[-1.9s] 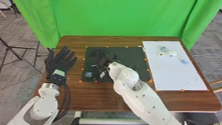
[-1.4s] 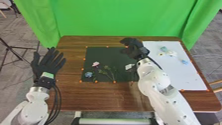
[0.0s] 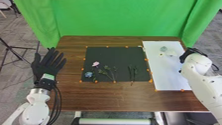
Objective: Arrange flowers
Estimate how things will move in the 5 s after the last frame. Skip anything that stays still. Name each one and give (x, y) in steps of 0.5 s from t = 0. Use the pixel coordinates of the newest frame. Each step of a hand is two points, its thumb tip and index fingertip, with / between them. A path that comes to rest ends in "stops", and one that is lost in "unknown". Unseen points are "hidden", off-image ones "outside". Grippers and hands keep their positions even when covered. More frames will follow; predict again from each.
light blue flower head: hidden hidden hidden (179, 63) hidden hidden hidden (121, 52) (106, 58) (106, 61) (105, 66)
left: (37, 53)/(53, 48) (40, 52)/(56, 47) (41, 52)/(57, 46) (42, 52)/(57, 47) (43, 52)/(58, 48) (43, 53)/(58, 48) (41, 53)/(56, 48) (41, 55)/(55, 49) (45, 55)/(58, 49) (47, 53)/(60, 48) (47, 53)/(60, 48)
right: (182, 62)/(181, 58) (183, 65)/(182, 61) (183, 66)/(181, 63) (180, 67)/(178, 64) (177, 67)/(174, 65) (174, 68)/(171, 65) (156, 62)/(154, 58) (123, 55)/(121, 50) (108, 60)/(107, 56) (108, 64)/(107, 59) (108, 68)/(106, 63)

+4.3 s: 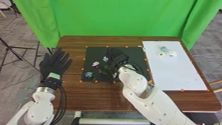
light blue flower head: (106, 59) (105, 63) (104, 69) (105, 72) stops
pale yellow flower head: (161, 55) (161, 55) (161, 55) (161, 55) hidden hidden hidden hidden (120, 56) (113, 62) (112, 65)
right: (109, 62)/(107, 58) (108, 66)/(106, 61) (108, 70)/(106, 65) (122, 61)/(121, 55) (151, 55)/(149, 51) (160, 57)/(158, 54) (158, 60)/(156, 57) (155, 61)/(153, 58) (121, 59)/(120, 55) (114, 65)/(112, 61) (113, 67)/(111, 63)

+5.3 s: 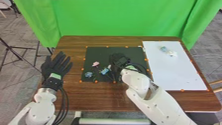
white flower head: (172, 53) (172, 53) (172, 53) (172, 53) hidden hidden (145, 47) (139, 53) (134, 60) (134, 63) (134, 64)
left: (49, 56)/(62, 52) (48, 57)/(61, 52) (47, 57)/(60, 53) (47, 57)/(60, 52) (46, 57)/(60, 52) (46, 57)/(60, 52) (46, 57)/(60, 52) (46, 57)/(60, 52) (46, 57)/(59, 52) stops
right: (112, 69)/(111, 65) (114, 70)/(112, 65) (123, 66)/(120, 60) (151, 58)/(154, 50) (162, 58)/(162, 53) (168, 59)/(166, 55) (154, 54)/(153, 49) (140, 56)/(138, 51) (135, 62)/(133, 57) (134, 65)/(133, 60) (135, 63)/(134, 57)

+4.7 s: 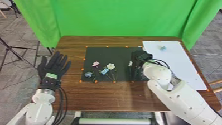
round teal flower head: (163, 49) (163, 49) hidden hidden hidden hidden (146, 70) (142, 74) (142, 75) (141, 77) (138, 78)
left: (44, 57)/(58, 51) (44, 57)/(57, 53) (47, 57)/(60, 52) (50, 56)/(64, 52) (53, 55)/(68, 50) (50, 54)/(65, 49) (47, 54)/(61, 50) (48, 55)/(63, 50) (49, 56)/(63, 51) (49, 56)/(63, 52) (44, 56)/(60, 51)
right: (135, 66)/(133, 61) (135, 61)/(134, 55) (143, 58)/(142, 54) (153, 56)/(152, 53) (160, 56)/(159, 52) (155, 63)/(153, 59) (146, 71)/(144, 67) (142, 75)/(139, 71) (143, 75)/(140, 71) (146, 68)/(146, 64) (149, 61)/(155, 60)

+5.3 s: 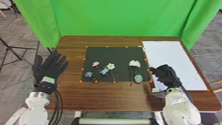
round teal flower head: (138, 78) (138, 78) (135, 75) (136, 74) hidden hidden (136, 74) hidden hidden (139, 74) (139, 74)
left: (39, 56)/(55, 50) (39, 55)/(55, 50) (41, 55)/(57, 50) (41, 55)/(58, 50) (42, 56)/(58, 51) (44, 56)/(60, 51) (46, 56)/(61, 51) (45, 56)/(60, 51) (43, 56)/(59, 51) (37, 55)/(53, 49) (30, 54)/(46, 47)
right: (151, 69)/(156, 70) (143, 80)/(146, 76) (135, 80)/(138, 77) (140, 75)/(146, 72) (125, 80)/(125, 76) (121, 81)/(121, 78) (120, 82)/(120, 79) (123, 81)/(126, 76) (129, 75)/(129, 67) (143, 61)/(141, 50) (156, 52)/(160, 37)

